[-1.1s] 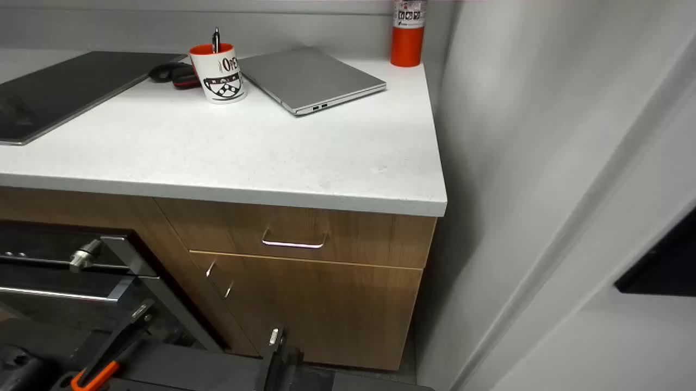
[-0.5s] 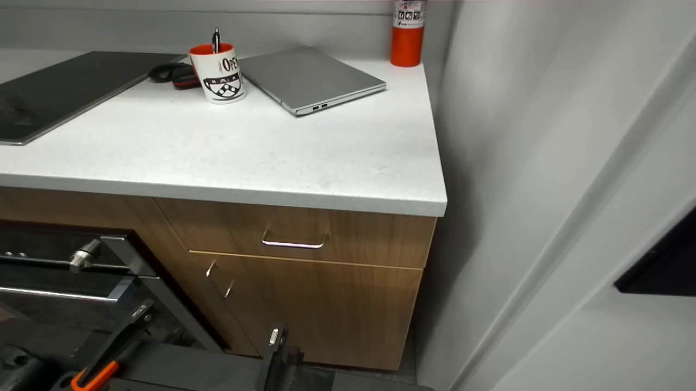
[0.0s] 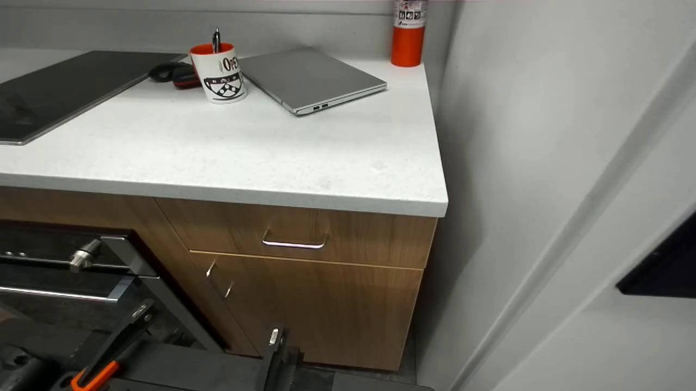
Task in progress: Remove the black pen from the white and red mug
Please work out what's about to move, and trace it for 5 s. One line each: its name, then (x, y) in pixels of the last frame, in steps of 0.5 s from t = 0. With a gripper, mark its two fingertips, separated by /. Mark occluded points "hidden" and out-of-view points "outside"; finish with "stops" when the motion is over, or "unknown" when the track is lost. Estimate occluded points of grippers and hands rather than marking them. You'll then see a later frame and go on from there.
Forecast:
black pen: (219, 62) (219, 62) (219, 62) (219, 62) (219, 62) (219, 62) (219, 62) (219, 62) (217, 57) (213, 41) (192, 23)
black robot gripper: outside outside (206, 1)/(262, 6) (171, 10)/(229, 20) (172, 20)/(227, 30) (181, 29)/(233, 39) (183, 28)/(233, 37) (194, 34)/(228, 39) (210, 33)/(224, 35) (211, 17)/(221, 20) outside

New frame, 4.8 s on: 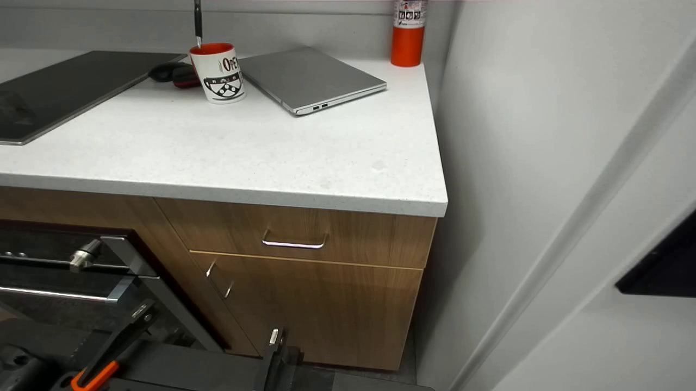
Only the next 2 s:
black pen: (198, 12) (186, 44) (215, 129) (225, 142) (225, 142)
black robot gripper: outside (188, 13)/(201, 16) (223, 105)/(235, 108) (230, 117)/(254, 122) (219, 102)/(265, 115)

